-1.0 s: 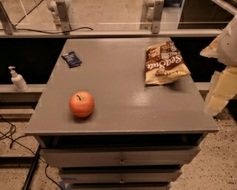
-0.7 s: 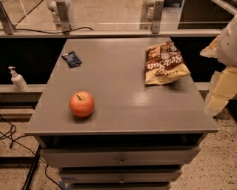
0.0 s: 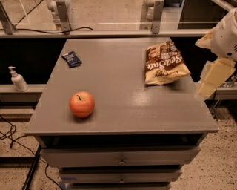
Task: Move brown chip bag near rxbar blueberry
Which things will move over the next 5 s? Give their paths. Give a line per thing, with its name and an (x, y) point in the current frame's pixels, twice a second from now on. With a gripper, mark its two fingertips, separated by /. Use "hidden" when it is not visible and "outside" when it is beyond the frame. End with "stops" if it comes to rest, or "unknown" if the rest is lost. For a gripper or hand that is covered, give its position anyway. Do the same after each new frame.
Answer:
brown chip bag: (165, 64) (166, 64) (166, 64) (165, 63) (163, 61) (161, 58) (158, 56) (154, 54) (139, 50) (122, 50) (105, 50)
robot gripper: (198, 98)/(196, 44) (183, 82)/(188, 38) (178, 76)/(189, 41) (175, 74)/(190, 46) (170, 72)/(183, 47) (164, 70)/(177, 49) (159, 67)/(169, 52) (154, 64)/(161, 57) (140, 55)/(143, 54) (121, 54)/(124, 53) (103, 53)/(106, 52)

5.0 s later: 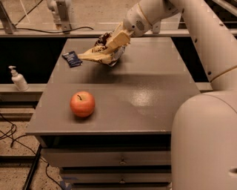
brown chip bag: (105, 50) (93, 52) (89, 52) (90, 52) (95, 53) (98, 54) (98, 54) (98, 54) (99, 55) (97, 54) (94, 53)
robot gripper: (103, 53)/(106, 52) (92, 55)/(95, 54) (90, 55)/(93, 54) (93, 57)/(95, 56) (99, 63)/(100, 60) (104, 67)/(104, 63) (103, 67)/(104, 63) (103, 67)/(104, 63) (105, 69)/(106, 56) (109, 72)/(109, 48) (113, 75)/(112, 40)

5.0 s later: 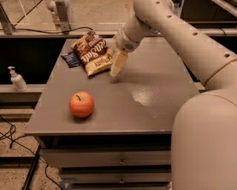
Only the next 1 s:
robot gripper: (113, 75)/(112, 40) (125, 72)/(126, 35) (137, 70)/(140, 31)

